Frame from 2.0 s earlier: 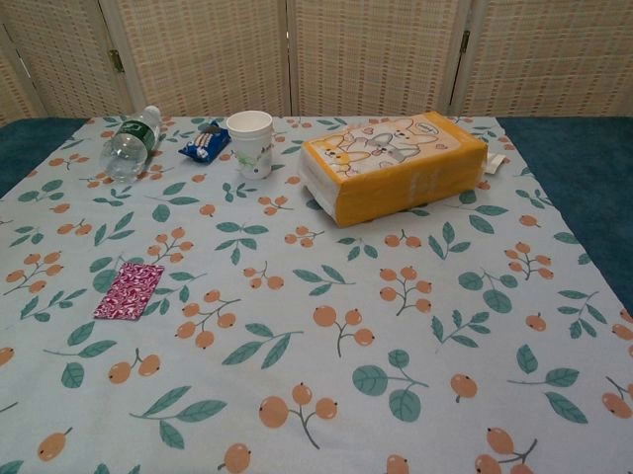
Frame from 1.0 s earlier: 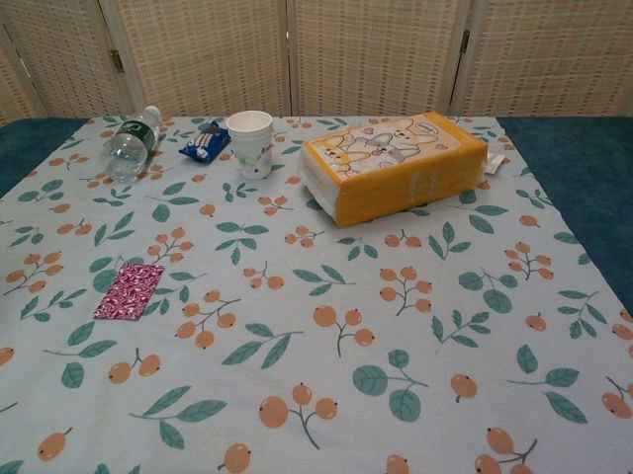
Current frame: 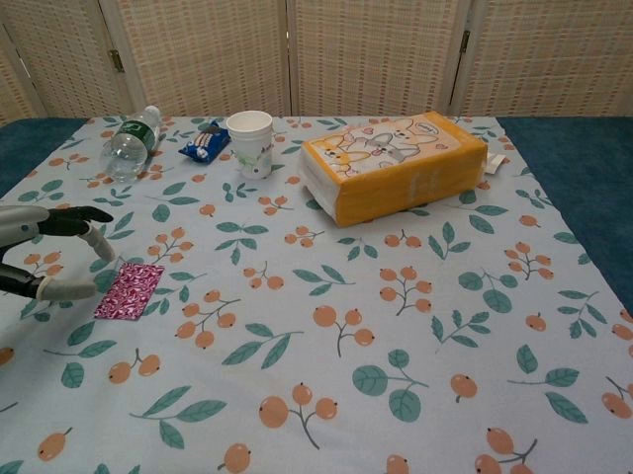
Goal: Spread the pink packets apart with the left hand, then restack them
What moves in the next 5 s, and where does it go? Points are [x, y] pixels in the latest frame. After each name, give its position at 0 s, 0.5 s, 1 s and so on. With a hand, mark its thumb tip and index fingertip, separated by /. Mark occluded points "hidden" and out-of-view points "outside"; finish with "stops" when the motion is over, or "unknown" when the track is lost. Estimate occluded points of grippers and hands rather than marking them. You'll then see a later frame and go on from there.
pink patterned packet: [130, 290] [130, 290] [131, 291] [137, 292] [138, 293] [150, 294] [178, 295] [194, 298] stops
left robot hand: [94, 289]/[110, 258] [113, 302]/[120, 277] [119, 314]/[120, 288] [141, 319]/[142, 290] [150, 318]/[149, 289] [145, 320]/[142, 291] [175, 325]/[171, 292] [196, 326]/[190, 292] [174, 289]/[167, 261] [156, 300]/[149, 275] [146, 323]/[140, 294]

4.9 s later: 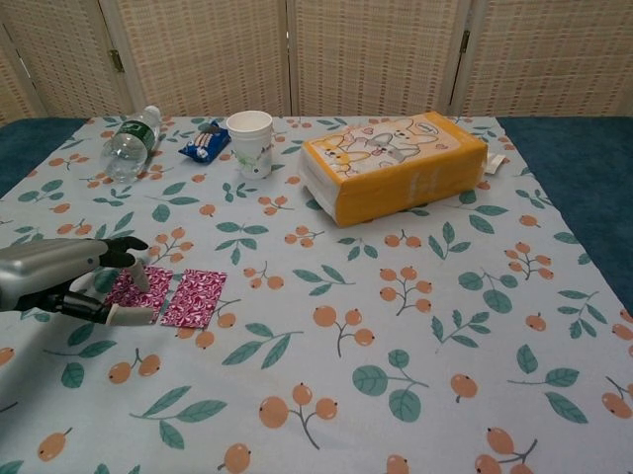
pink patterned packet: [139, 295] [116, 319] [95, 355] [93, 358] [93, 358] [93, 358] [93, 358] [92, 357] stops
left robot hand: [151, 317]/[144, 289] [124, 346]/[122, 314] [98, 381]/[100, 346] [95, 364]/[101, 325] [114, 308]/[139, 235] [120, 310]/[151, 240] [120, 316]/[155, 248] [115, 322]/[152, 255] [116, 322]/[150, 258] [118, 320]/[148, 260] [118, 320]/[144, 262]

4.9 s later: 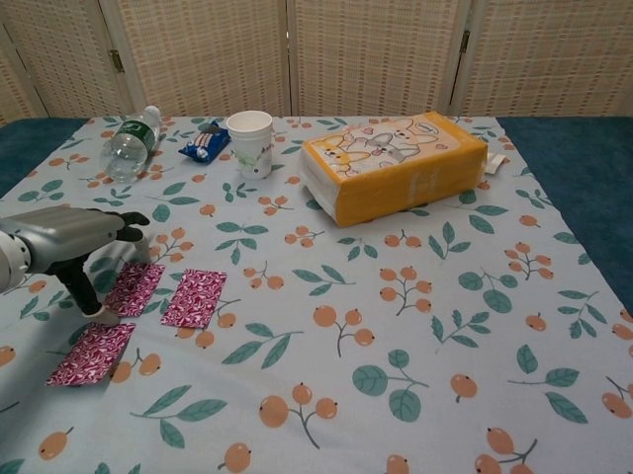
pink patterned packet: [132, 289] [131, 290] [131, 287] [125, 277] [118, 278] [145, 285] [194, 291] [195, 289] [184, 291] [185, 295] [186, 297]
left robot hand: [118, 320]/[144, 262] [118, 321]/[144, 262] [117, 316]/[143, 259] [106, 301]/[131, 251] [95, 303]/[121, 251] [123, 310]/[149, 256] [172, 316]/[198, 260] [175, 319]/[203, 258] [167, 320]/[200, 263] [148, 318]/[189, 247] [121, 325]/[171, 241]

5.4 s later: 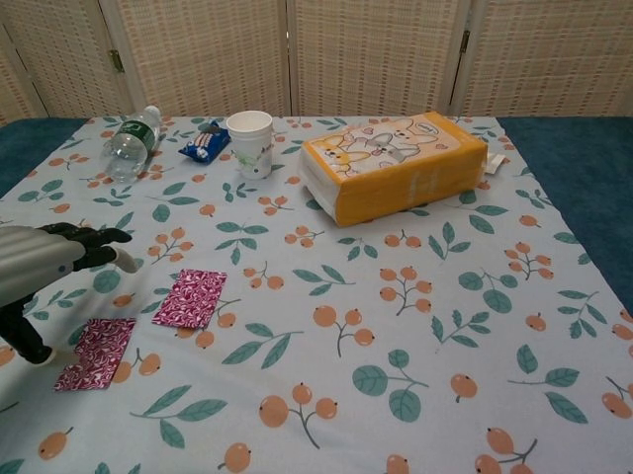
pink patterned packet: [96, 354] [96, 354] [96, 354] [96, 354] [96, 354] [104, 333] [146, 306] [187, 295] [195, 296] stops
left robot hand: [76, 359]/[133, 270] [75, 385]/[131, 295] [75, 397]/[130, 308] [77, 400]/[127, 314] [78, 397]/[124, 317] [85, 373]/[129, 297] [125, 336]/[164, 272] [169, 321]/[201, 263] [179, 322]/[210, 262] [172, 321]/[208, 257] [118, 247]/[153, 168]

